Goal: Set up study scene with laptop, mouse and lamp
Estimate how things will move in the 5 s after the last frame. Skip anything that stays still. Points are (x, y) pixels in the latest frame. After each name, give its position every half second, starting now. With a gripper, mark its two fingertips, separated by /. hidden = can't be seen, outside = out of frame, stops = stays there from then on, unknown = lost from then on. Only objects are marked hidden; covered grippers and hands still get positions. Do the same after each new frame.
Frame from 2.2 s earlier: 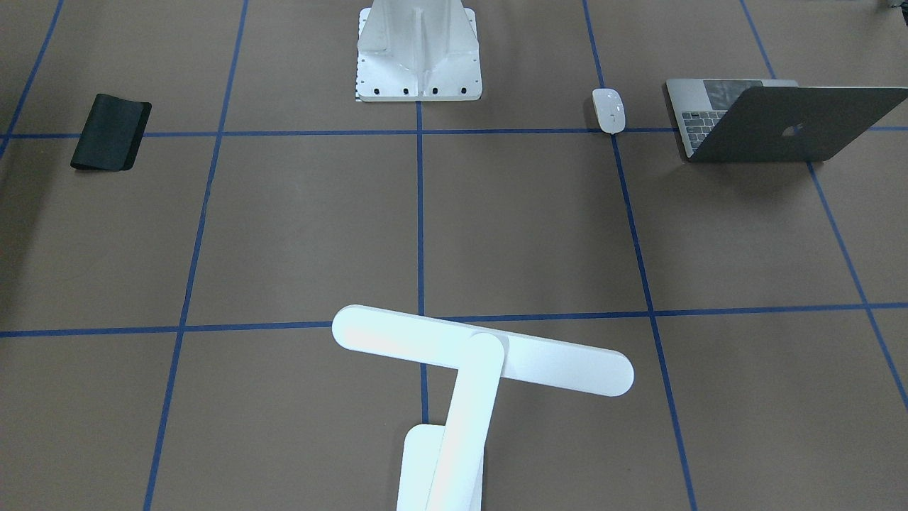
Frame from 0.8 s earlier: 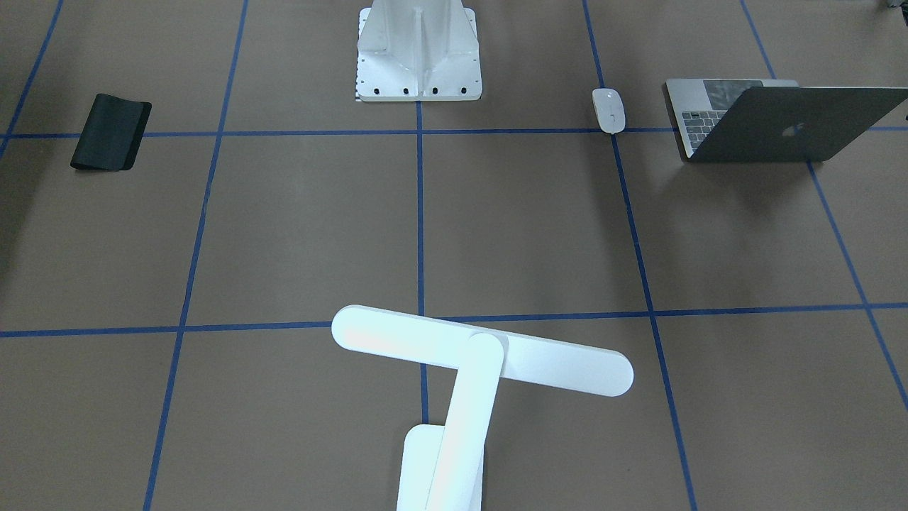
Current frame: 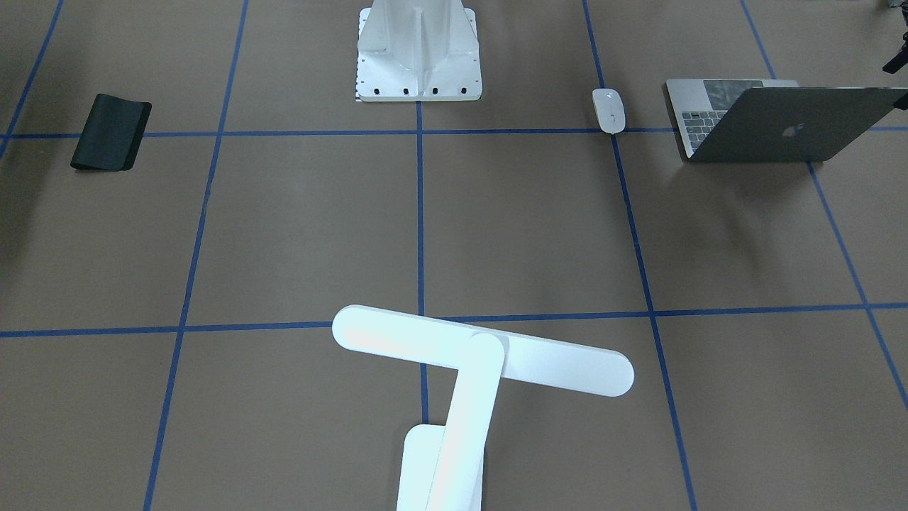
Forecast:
grey laptop: (773, 122) (773, 122) (774, 122) (778, 123) (774, 137) (767, 155) (709, 180) (642, 207) (576, 235) (513, 267) (486, 302)
robot's left gripper: (888, 74)/(898, 108) (867, 81)/(882, 116) (847, 86)/(855, 120) (838, 116)/(841, 125) (833, 122)/(834, 125) (813, 130)/(813, 133) (796, 159)/(797, 161) (709, 173)/(710, 176) (612, 210)/(612, 213) (541, 247)/(542, 250) (492, 290)/(492, 293)

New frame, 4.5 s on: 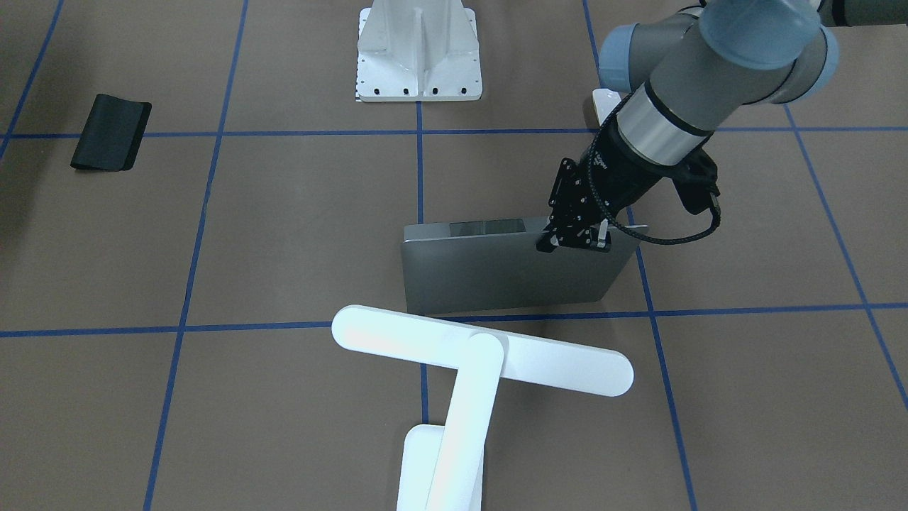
grey laptop: (515, 265) (487, 300) (462, 331) (461, 334) stops
robot's left gripper: (544, 244)/(545, 247) (494, 288)/(494, 291) (482, 332)/(482, 335) (481, 337)/(481, 341) (508, 305)/(507, 324) (579, 234)/(574, 265) (659, 218)/(635, 234) (748, 197)/(709, 198) (786, 176)/(745, 164) (800, 167)/(758, 150) (802, 162)/(761, 145)
robot's right gripper: outside outside outside outside outside outside outside outside (23, 146)/outside (68, 137)/(35, 143) (93, 133)/(60, 141)

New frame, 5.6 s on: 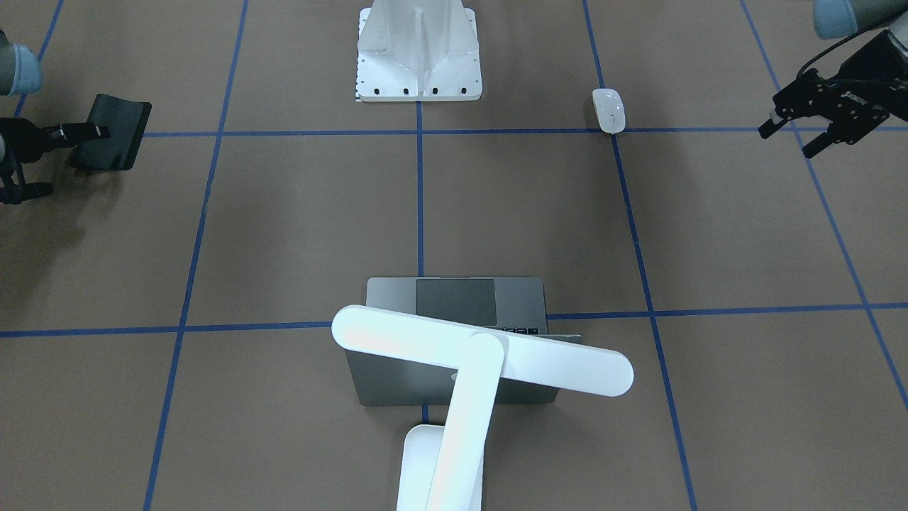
black mouse pad: (111, 132) (116, 131) (121, 130) (127, 130) (135, 142) (153, 184) (186, 213) (219, 242) (245, 264) (267, 284) (284, 298)
robot's left gripper: (804, 155)/(762, 137) (804, 151)/(763, 132) (804, 151)/(762, 132) (804, 151)/(763, 132) (808, 150)/(767, 130) (832, 162)/(791, 142) (864, 170)/(822, 149) (894, 172)/(850, 151) (905, 168)/(860, 146) stops
robot's right gripper: (106, 132)/(73, 142) (113, 137)/(80, 146) (113, 140)/(85, 147) (104, 143)/(104, 144) (109, 146)/(109, 147) (130, 180)/(129, 180) (176, 210)/(175, 210) (211, 230)/(210, 230) (228, 221)/(226, 221) (240, 224)/(223, 223) (261, 226)/(190, 223)

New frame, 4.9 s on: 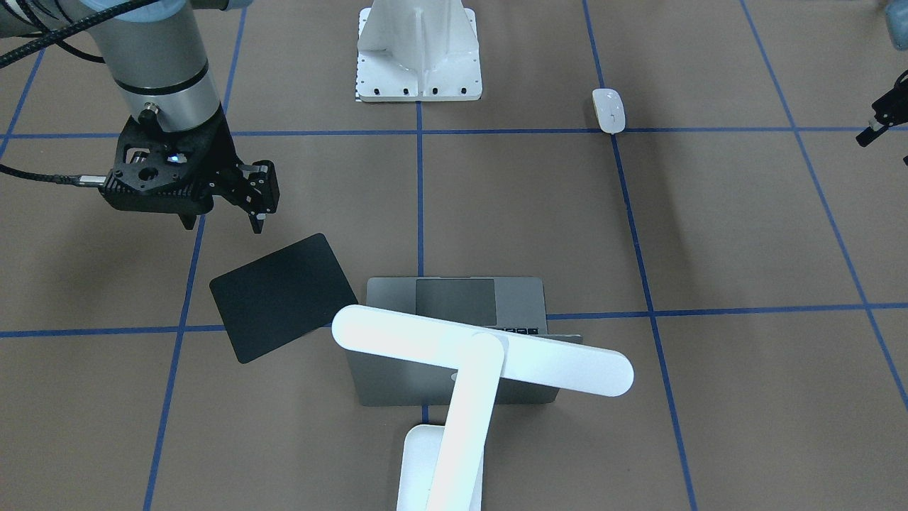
robot's left gripper: (906, 165)/(862, 145) (907, 164)/(866, 155) (872, 161)/(836, 158) (786, 139)/(751, 139) (713, 128)/(675, 131) (665, 118)/(627, 123) (644, 108)/(605, 111) (631, 101)/(592, 104) (628, 103)/(591, 106) (624, 108)/(595, 110) (619, 105)/(594, 107)
robot's right gripper: (255, 226)/(200, 224) (243, 231)/(171, 229) (200, 229)/(130, 232) (171, 217)/(103, 221) (132, 208)/(64, 214) (70, 215)/outside (24, 222)/outside outside outside stops

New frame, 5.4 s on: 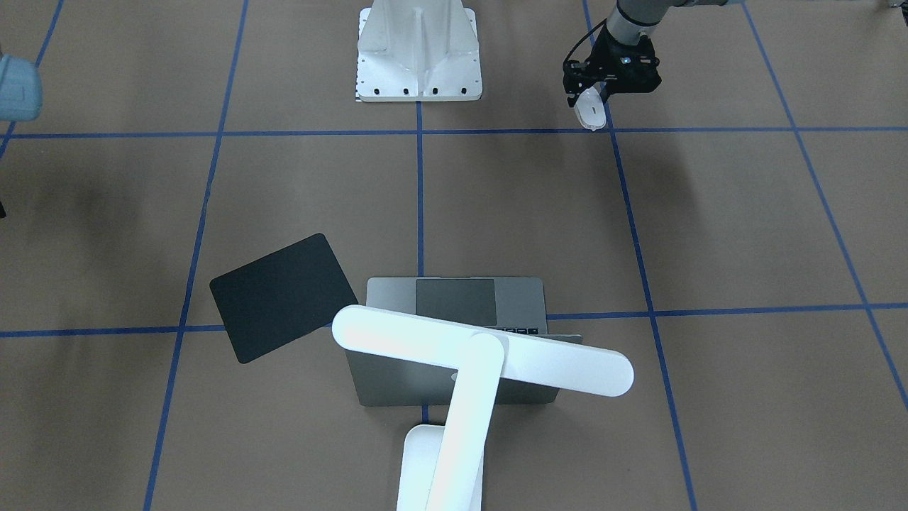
white computer mouse: (590, 108) (536, 139) (481, 171) (430, 195) (389, 213) (355, 231) (320, 250) (315, 258) (318, 262) stops
robot's left gripper: (597, 106)/(571, 106) (520, 148)/(490, 147) (486, 173)/(454, 171) (447, 191)/(413, 190) (400, 218)/(365, 217) (351, 252)/(314, 250) (333, 258)/(297, 257) (335, 249)/(301, 247) (340, 245)/(290, 242) (344, 242)/(289, 236) (413, 227)/(354, 221)

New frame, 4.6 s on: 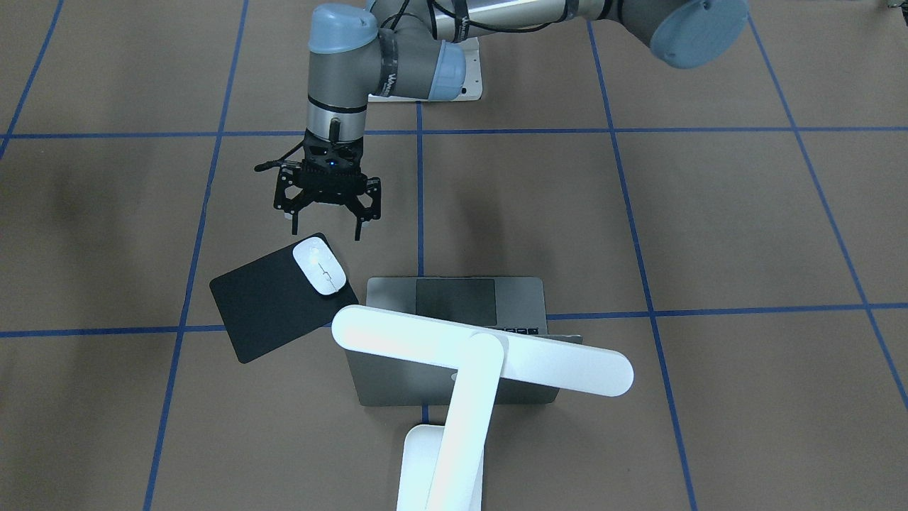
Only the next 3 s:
robot's left gripper: (355, 238)/(299, 232) (434, 231)/(375, 226) (550, 271)/(490, 268) (696, 296)/(636, 291) (858, 290)/(795, 285) outside outside

